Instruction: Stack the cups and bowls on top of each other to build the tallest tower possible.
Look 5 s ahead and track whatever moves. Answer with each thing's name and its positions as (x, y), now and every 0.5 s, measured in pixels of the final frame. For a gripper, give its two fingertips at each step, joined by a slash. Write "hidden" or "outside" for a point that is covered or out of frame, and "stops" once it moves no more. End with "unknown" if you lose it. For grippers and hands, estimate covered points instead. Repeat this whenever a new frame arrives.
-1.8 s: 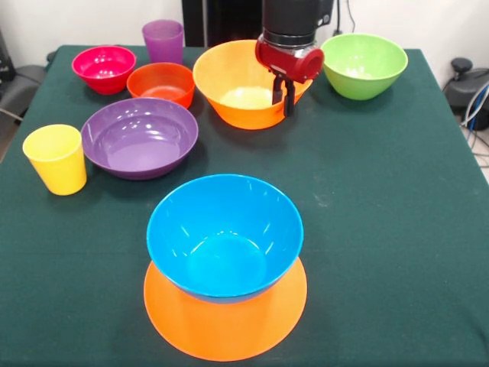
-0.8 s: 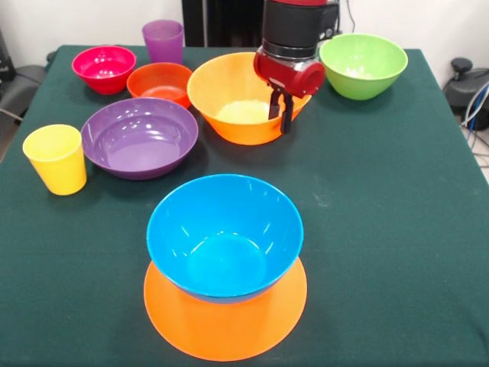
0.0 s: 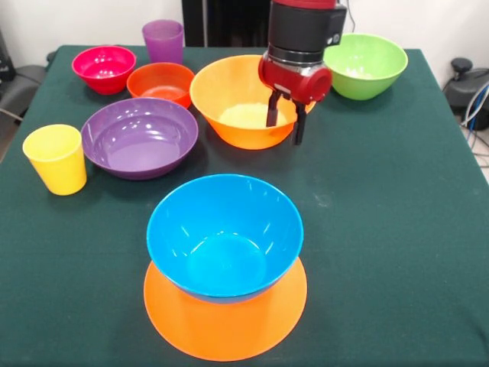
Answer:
gripper: (293, 142)/(275, 132) (305, 118)/(285, 108) (321, 94)/(300, 85) (376, 79)/(357, 69) (375, 77)/(360, 68) (354, 90)/(341, 82) (364, 91)/(351, 82) (368, 87)/(355, 78) (368, 87)/(355, 78) (373, 80)/(359, 72) (377, 70)/(364, 62)

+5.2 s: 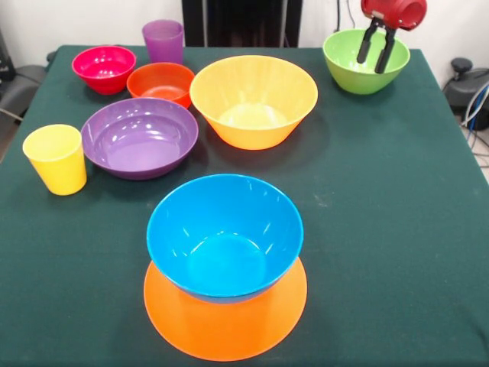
green bowl: (365, 61) (365, 61) (365, 61) (365, 61) (367, 60) (368, 60) (368, 60) (369, 61) (362, 63) (332, 63) (329, 68)
gripper: (377, 70)/(363, 62) (376, 71)/(362, 63) (383, 70)/(370, 62) (374, 76)/(362, 67) (360, 85)/(349, 75) (355, 89)/(344, 80) (356, 89)/(345, 80) (356, 89)/(345, 80) (358, 87)/(347, 78) (350, 79)/(350, 79) (347, 79)/(347, 79)

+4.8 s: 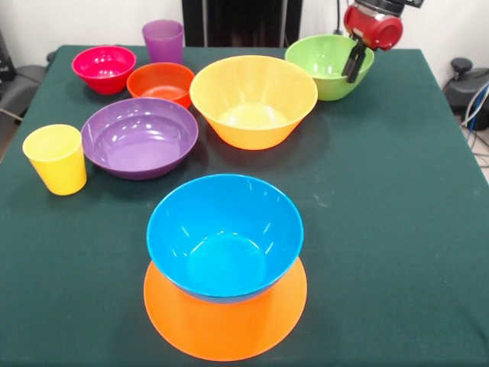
green bowl: (329, 67) (329, 68) (338, 72) (365, 74) (392, 48) (390, 28) (333, 35) (305, 32) (263, 27) (215, 30) (172, 48)
gripper: (348, 79)/(348, 79) (346, 80)/(346, 80) (355, 72)/(355, 72) (386, 48)/(386, 48) (410, 22)/(410, 22) outside outside outside outside outside outside

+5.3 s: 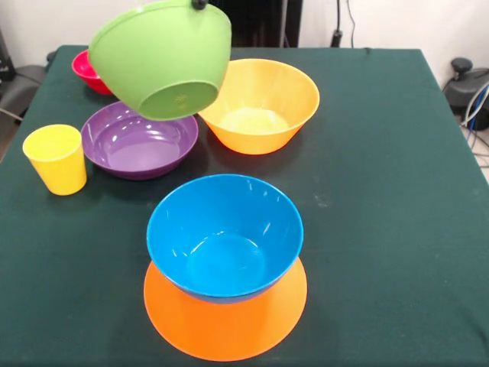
green bowl: (160, 60) (179, 40) (189, 41) (207, 68) (257, 94) (302, 91) (321, 86) (344, 88) (375, 78) (376, 60) (379, 29)
gripper: (195, 2)/(195, 2) outside outside (239, 18)/(239, 18) (284, 49)/(284, 49) (331, 32)/(331, 32) (328, 31)/(328, 31) (352, 36)/(352, 36) (395, 25)/(395, 25) (379, 13)/(379, 13) outside

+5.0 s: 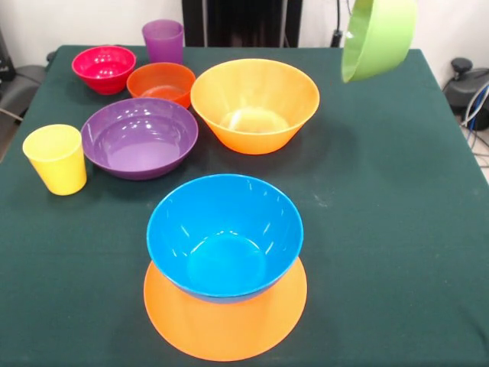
green bowl: (378, 33) (387, 2) (390, 0) (389, 1) (371, 7) (354, 16) (346, 20) (345, 18) (333, 15) (309, 18) (296, 25)

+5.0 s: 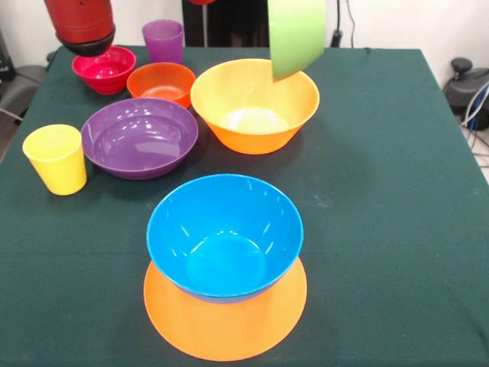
green bowl: (295, 25) (317, 26) (335, 31) (328, 42) (321, 41) (309, 50) (294, 60) (283, 64) (275, 65) (264, 63) (254, 60)
gripper: outside outside outside outside outside (286, 4)/(286, 4) (267, 16)/(267, 16) (257, 25)/(257, 25) (249, 28)/(249, 28) (241, 24)/(241, 24) (229, 25)/(229, 25)

